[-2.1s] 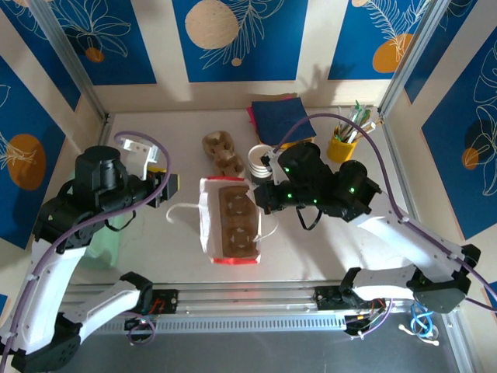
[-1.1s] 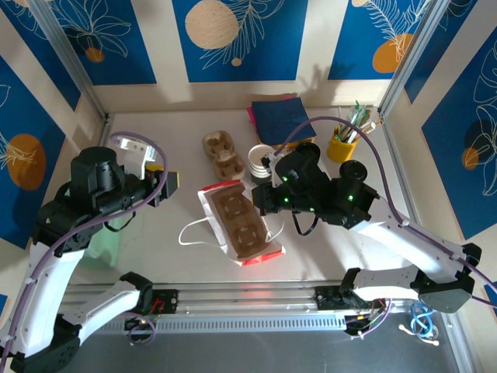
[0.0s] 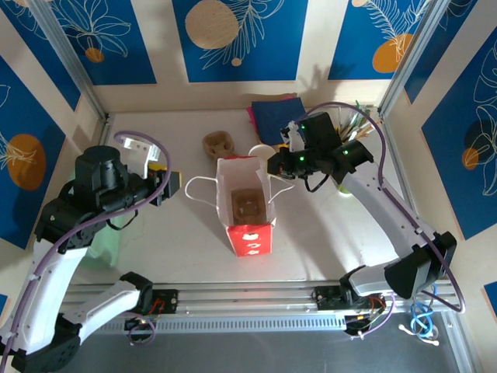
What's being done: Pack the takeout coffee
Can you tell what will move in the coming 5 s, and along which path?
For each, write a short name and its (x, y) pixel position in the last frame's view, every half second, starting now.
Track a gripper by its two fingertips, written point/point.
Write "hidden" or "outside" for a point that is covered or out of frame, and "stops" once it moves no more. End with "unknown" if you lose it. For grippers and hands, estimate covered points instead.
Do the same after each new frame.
green coffee cup with black lid: (350, 178) (350, 178) (350, 178) (350, 178) (350, 178) (350, 178) (350, 178) (351, 178) (352, 179) (334, 187) (317, 194)
robot's left gripper: (169, 169)/(180, 173) (168, 168)/(181, 173) (169, 169)/(187, 175) (174, 171)/(195, 177) (177, 173)/(198, 180) stops
robot's right gripper: (268, 170)/(268, 170) (274, 156)/(280, 158) (309, 146)/(322, 153) (348, 160)/(365, 175) (344, 168)/(368, 180) (343, 168)/(367, 178) (345, 165)/(367, 174) (346, 167)/(367, 175) (345, 168)/(366, 175) (335, 173)/(355, 179) (310, 183)/(332, 185)

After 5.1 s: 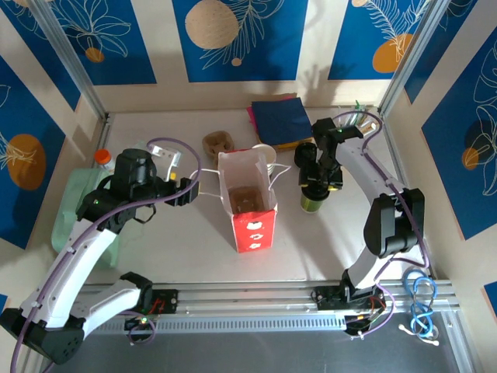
green coffee cup with black lid: (314, 196) (312, 198) (310, 200) (309, 200) (308, 200) (308, 200) (306, 192) (303, 178) (300, 163) (288, 147) (261, 149)
robot's left gripper: (175, 175)/(196, 183) (175, 175)/(196, 183) (176, 176)/(197, 183) (176, 175)/(196, 182) (176, 175)/(196, 182) (173, 175)/(194, 180) (174, 175)/(194, 180) (177, 176)/(196, 180) (177, 178)/(194, 183) (191, 189)/(207, 196) (194, 190)/(210, 197)
robot's right gripper: (308, 186)/(329, 188) (302, 193)/(326, 195) (301, 194)/(325, 196) (300, 195)/(322, 196) (300, 196)/(323, 196) (300, 197)/(321, 197) (298, 196)/(318, 196) (294, 182)/(315, 181) (294, 161)/(316, 159) (289, 141)/(312, 140) (257, 147)/(279, 146)

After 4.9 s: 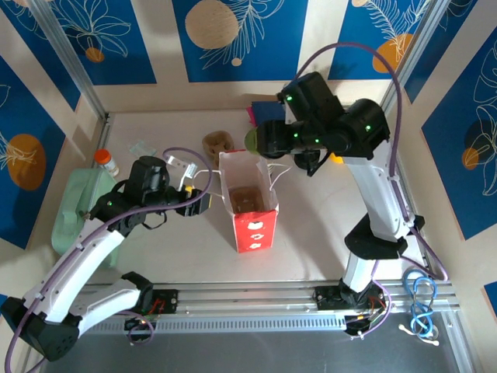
green coffee cup with black lid: (264, 142) (247, 174) (247, 187) (247, 198) (250, 203) (252, 204) (252, 206) (252, 208) stops
robot's left gripper: (194, 190)/(210, 197) (194, 191)/(210, 197) (195, 191)/(211, 197) (199, 197)/(214, 204) (210, 204)/(223, 213) (215, 207)/(228, 218) (212, 205)/(225, 217) stops
robot's right gripper: (264, 140)/(287, 139) (244, 172)/(266, 169) (242, 185)/(263, 181) (238, 197)/(259, 193) (241, 202)/(262, 197) (245, 204)/(265, 198) (245, 206)/(265, 200) (244, 209)/(263, 202) (244, 210)/(262, 203) (245, 214)/(264, 207) (247, 217)/(265, 210)

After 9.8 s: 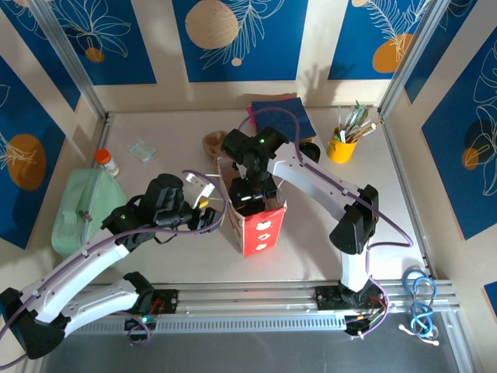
robot's right gripper: (243, 206)/(261, 200) (242, 207)/(260, 201) (242, 207)/(260, 201) (244, 214)/(262, 208) (244, 215)/(263, 209) (244, 217)/(263, 211) (245, 217)/(263, 210) (245, 217)/(264, 211) (248, 217)/(266, 211) (247, 214)/(265, 207) (245, 212)/(264, 205)

